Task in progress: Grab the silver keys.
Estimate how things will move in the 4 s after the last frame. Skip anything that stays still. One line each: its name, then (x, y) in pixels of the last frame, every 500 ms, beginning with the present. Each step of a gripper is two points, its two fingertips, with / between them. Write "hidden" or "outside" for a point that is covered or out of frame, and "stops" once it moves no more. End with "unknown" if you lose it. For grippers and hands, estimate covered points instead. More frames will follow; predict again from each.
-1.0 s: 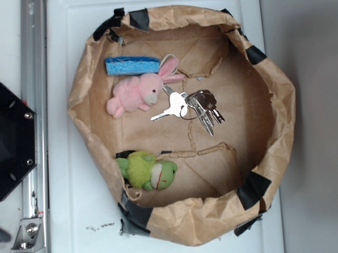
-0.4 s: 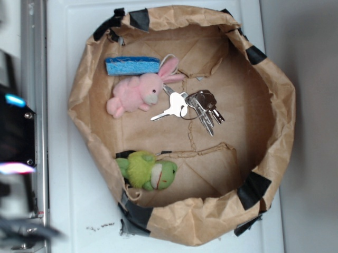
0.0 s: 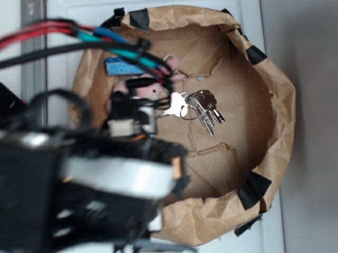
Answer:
silver keys: (191, 108) (191, 108) (191, 108) (191, 108) (191, 108) hidden hidden hidden (176, 128)
black robot gripper: (144, 129)/(145, 210) (168, 72)/(166, 148) (183, 70)/(181, 136) (194, 83)/(191, 143) (199, 87)/(195, 137) (199, 94)/(194, 126) (199, 100)/(194, 115) (191, 103)/(187, 117) (184, 106)/(180, 118)

